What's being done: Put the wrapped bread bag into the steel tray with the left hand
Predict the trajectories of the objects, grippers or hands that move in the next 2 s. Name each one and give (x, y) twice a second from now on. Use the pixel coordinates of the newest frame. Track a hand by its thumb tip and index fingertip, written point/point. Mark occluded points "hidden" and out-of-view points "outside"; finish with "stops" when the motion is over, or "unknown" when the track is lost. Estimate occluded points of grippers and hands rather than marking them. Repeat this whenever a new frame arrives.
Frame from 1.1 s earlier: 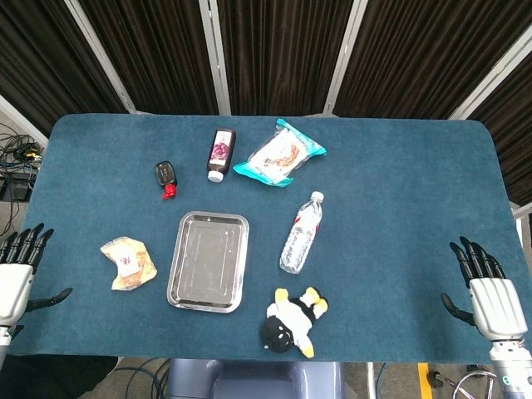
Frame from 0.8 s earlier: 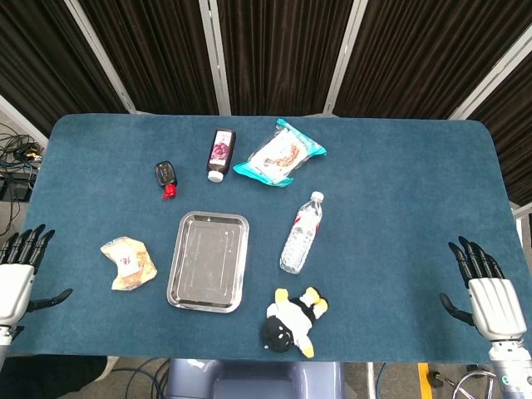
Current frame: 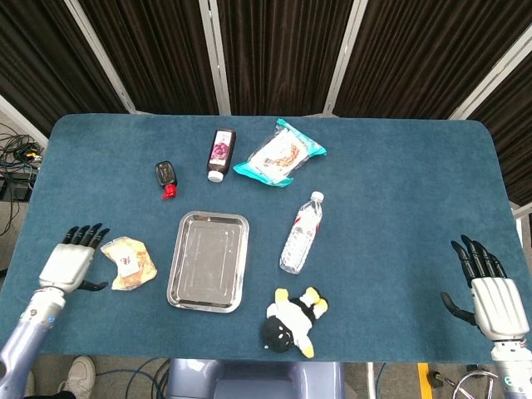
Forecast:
wrapped bread bag: (129, 263) (131, 263) (129, 249) (182, 255) (194, 272)
left robot hand: (107, 283)/(109, 229) (124, 276)/(118, 243) (124, 263)/(113, 231) (173, 266)/(170, 231) (168, 269)/(171, 212)

